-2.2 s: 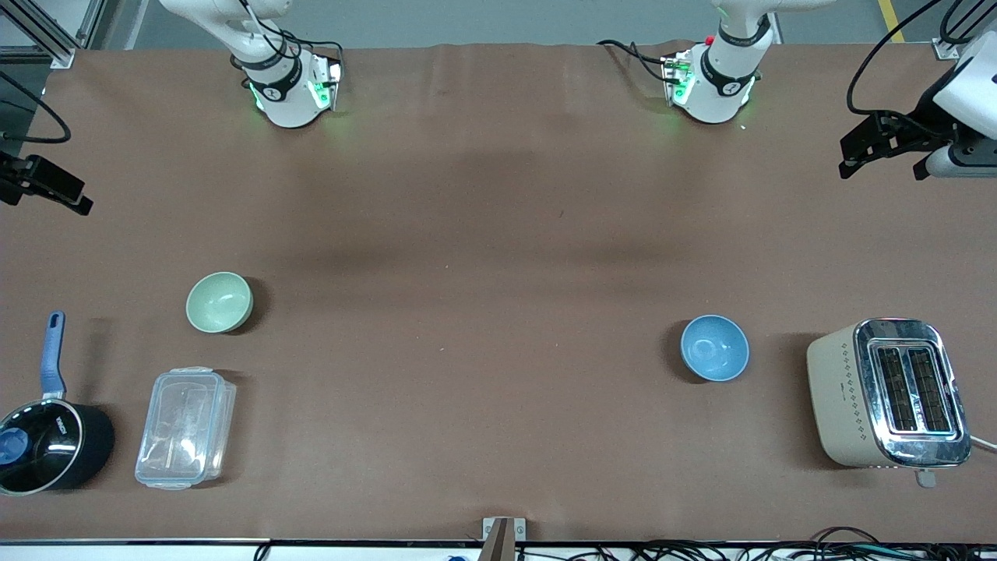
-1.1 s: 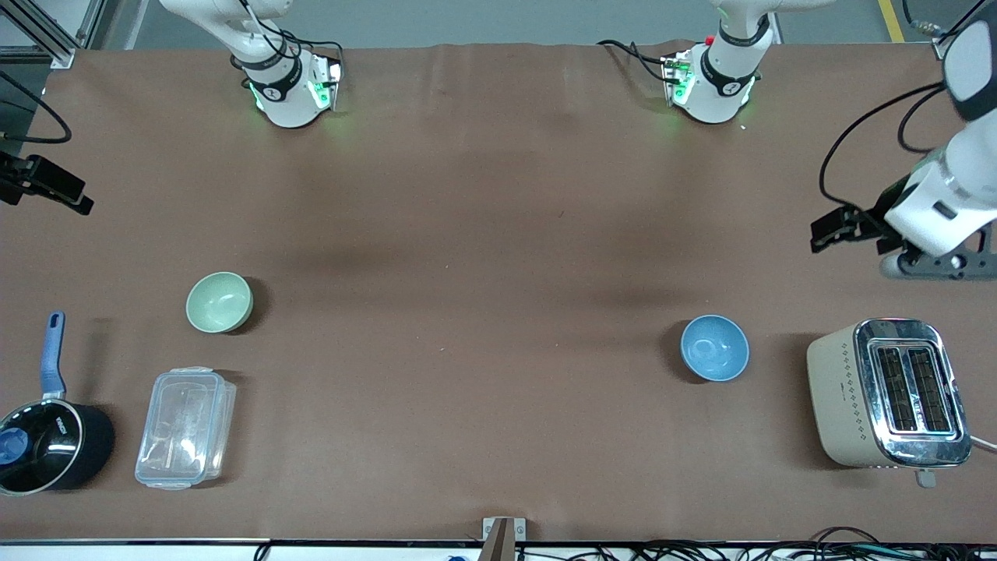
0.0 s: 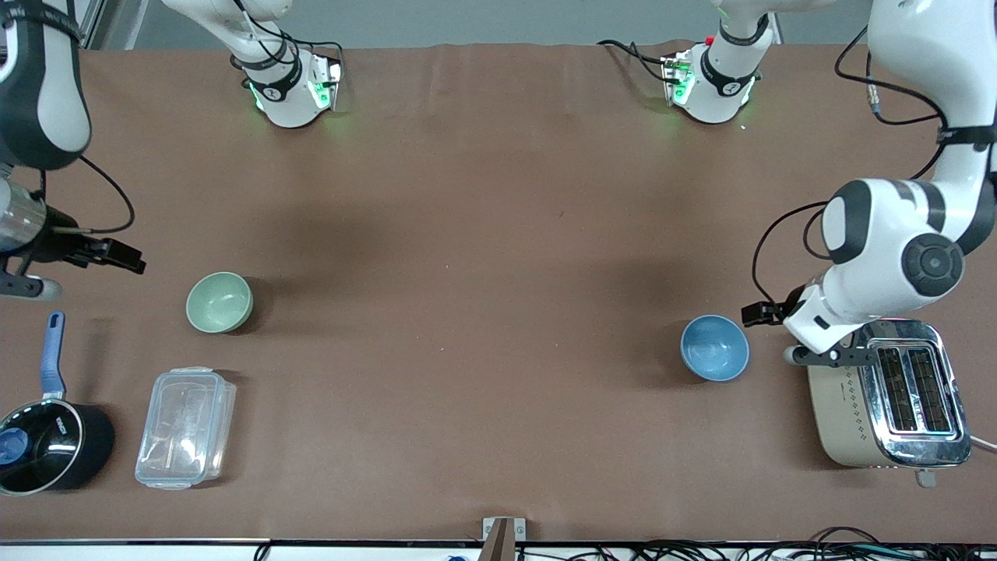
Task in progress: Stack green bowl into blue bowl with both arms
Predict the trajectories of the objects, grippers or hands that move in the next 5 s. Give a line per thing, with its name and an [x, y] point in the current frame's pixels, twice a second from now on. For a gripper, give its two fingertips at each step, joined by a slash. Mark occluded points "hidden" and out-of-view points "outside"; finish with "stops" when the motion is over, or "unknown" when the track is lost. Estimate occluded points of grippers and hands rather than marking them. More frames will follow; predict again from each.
green bowl: [220, 302] [220, 302] [220, 302] [220, 302] [223, 302] [224, 301] [219, 296] [234, 284] [312, 281] [399, 284] [451, 282]
blue bowl: [715, 347] [715, 347] [715, 347] [706, 348] [642, 334] [545, 307] [489, 296] [481, 298] stops
robot's left gripper: [748, 323]/[795, 324] [734, 341]/[770, 342] [733, 349]/[751, 349] [738, 352]/[740, 352] [679, 339]/[681, 338] [560, 296]/[562, 295] [507, 291]/[509, 290] [500, 297]/[514, 294] [568, 327]/[613, 314] [742, 311]/[801, 300] [835, 256]/[904, 253]
robot's right gripper: [88, 262]/[140, 268] [117, 298]/[161, 303] [163, 299]/[200, 303] [183, 297]/[210, 299] [200, 300]/[203, 301] [200, 300]/[203, 300] [195, 298]/[197, 298] [204, 281]/[206, 281] [286, 280]/[288, 280] [381, 284]/[384, 284] [423, 277]/[426, 278]

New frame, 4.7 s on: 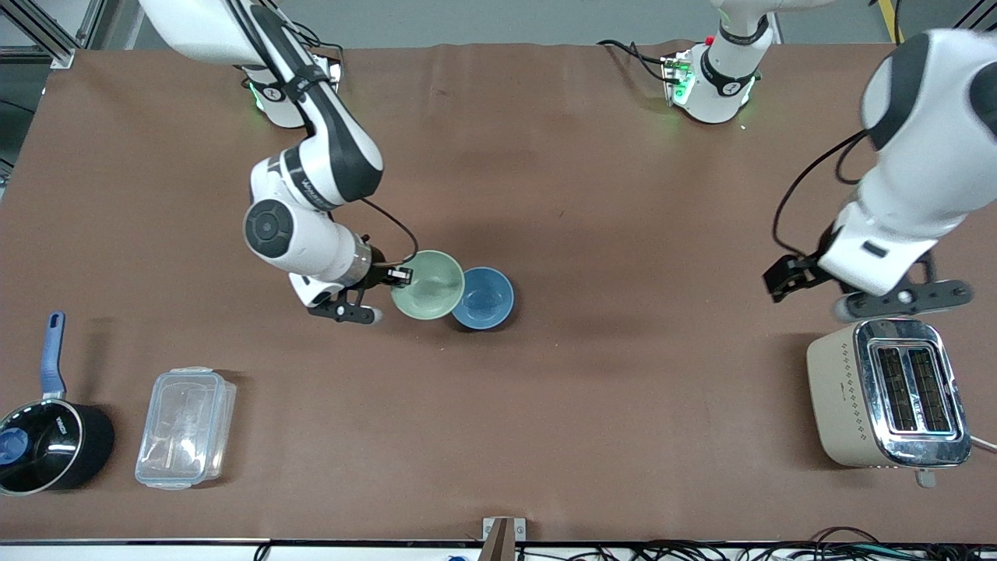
green bowl: [427, 285] [463, 281] [482, 282] [481, 289] stops
robot's left gripper: [779, 295]/[842, 287] [840, 236]/[910, 234] [854, 196]/[922, 195] [854, 192]/[922, 192] [843, 191]/[909, 192] stops
robot's right gripper: [401, 282]/[403, 282] [436, 276]/[438, 276] [454, 276]/[456, 276] [455, 285]/[457, 285] [454, 286]/[456, 286] [446, 287]/[460, 290] [404, 294]/[444, 304] [258, 284]/[305, 301] [129, 229]/[187, 244] [12, 179]/[82, 189] [10, 164]/[79, 170]

